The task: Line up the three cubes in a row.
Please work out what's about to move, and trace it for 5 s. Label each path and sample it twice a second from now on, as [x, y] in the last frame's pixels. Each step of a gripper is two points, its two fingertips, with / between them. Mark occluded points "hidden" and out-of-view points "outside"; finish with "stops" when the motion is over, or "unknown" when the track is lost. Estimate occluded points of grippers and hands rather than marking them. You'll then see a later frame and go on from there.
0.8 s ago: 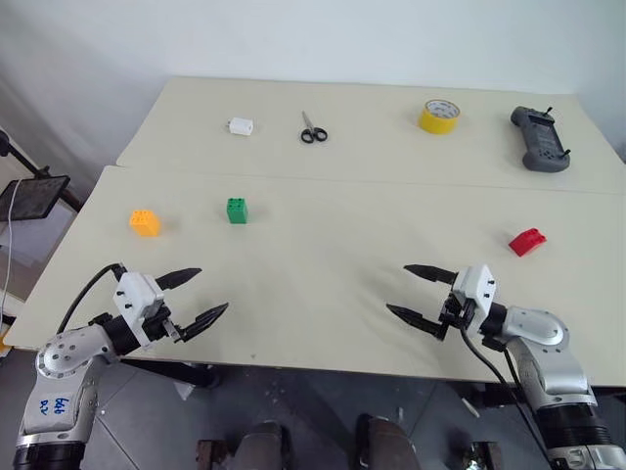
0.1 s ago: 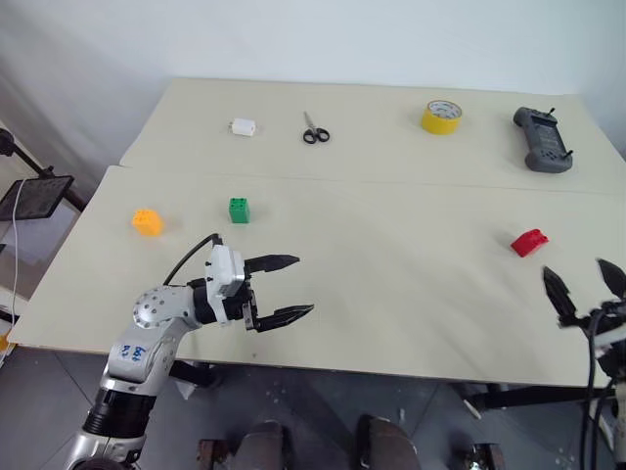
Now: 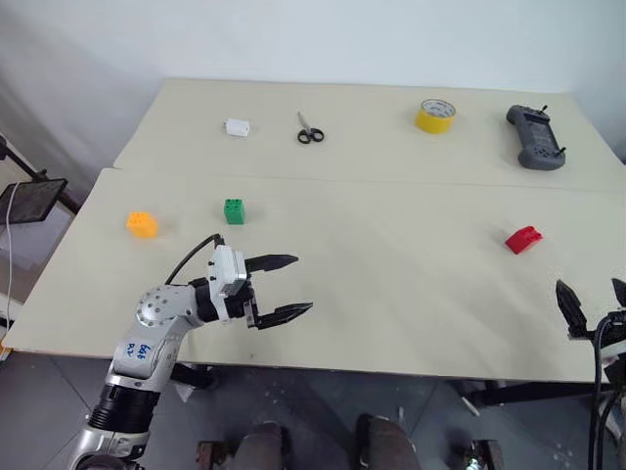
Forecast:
red cube: [527, 241] [527, 241] [521, 239] [401, 251] [388, 264] [374, 277] stops
green cube: [237, 211] [237, 211] [237, 211] [237, 211] [237, 211] [237, 211] [237, 211] [237, 211] [240, 213] [297, 259] [304, 266]
left gripper: [299, 258]/[314, 304] [300, 271]/[313, 317] [293, 276]/[308, 320] [257, 270]/[278, 309] [184, 277]/[217, 297] [111, 284]/[156, 284] [148, 251]/[191, 248] [219, 200]/[255, 200] [231, 209]/[253, 209] [301, 249]/[305, 271] [297, 243]/[299, 279]
right gripper: [612, 278]/[559, 280] [558, 221]/[515, 231] [529, 229]/[511, 237] [400, 236]/[395, 258] [397, 234]/[391, 266] [393, 232]/[386, 274] [416, 236]/[402, 279] [438, 245]/[418, 286] [432, 246]/[414, 286] [441, 254]/[424, 296] [443, 257]/[424, 301]

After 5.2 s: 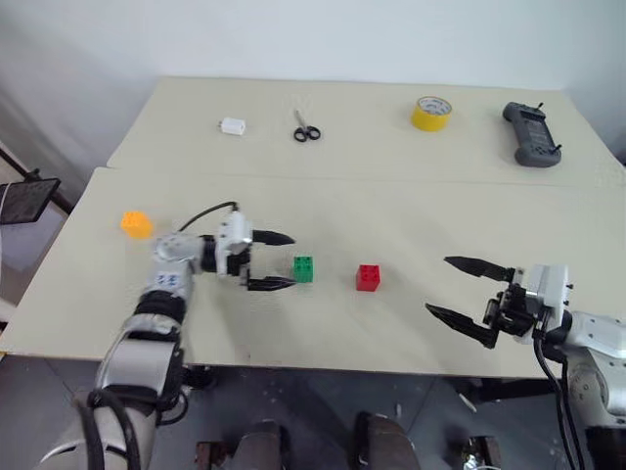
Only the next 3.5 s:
orange cube: [143, 222] [143, 222] [143, 222] [150, 227] [168, 238] [225, 275] [237, 269] [244, 267]
left gripper: [295, 241]/[296, 282] [219, 241]/[237, 261] [142, 241]/[177, 240] [126, 230]/[161, 227] [159, 229]/[178, 237] [228, 263]/[232, 284] [243, 255]/[247, 281] [199, 238]/[211, 269]
right gripper: [443, 258]/[424, 304] [421, 248]/[405, 293] [398, 237]/[385, 283] [395, 239]/[381, 286] [407, 242]/[391, 288] [412, 255]/[397, 300] [415, 261]/[401, 308] [421, 255]/[415, 305]

